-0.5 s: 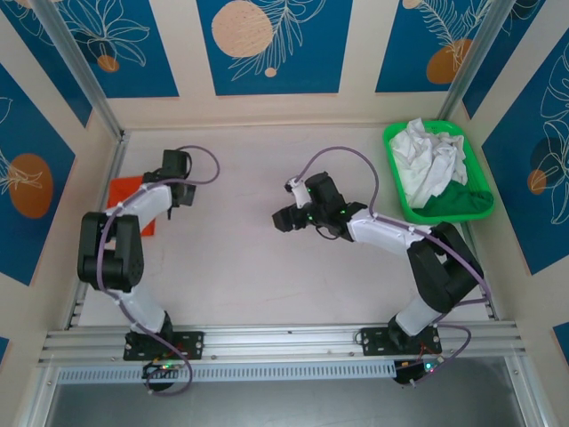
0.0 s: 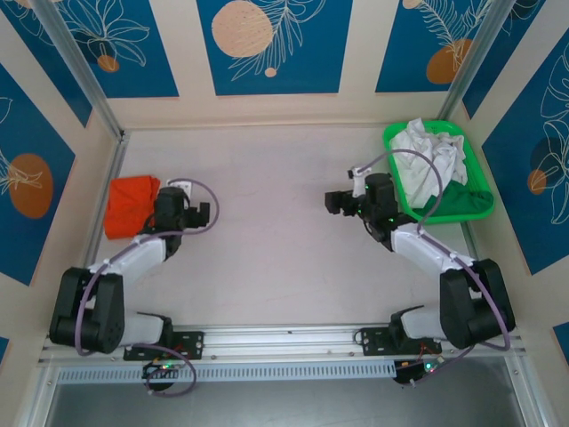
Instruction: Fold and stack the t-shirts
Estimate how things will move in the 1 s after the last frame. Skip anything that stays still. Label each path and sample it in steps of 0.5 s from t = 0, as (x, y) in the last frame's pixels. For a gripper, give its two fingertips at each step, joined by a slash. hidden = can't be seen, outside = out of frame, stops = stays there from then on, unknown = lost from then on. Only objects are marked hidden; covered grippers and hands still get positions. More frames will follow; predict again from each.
robot's right gripper: (329, 195)/(354, 189) (361, 201)/(391, 200) (357, 201)/(385, 200)

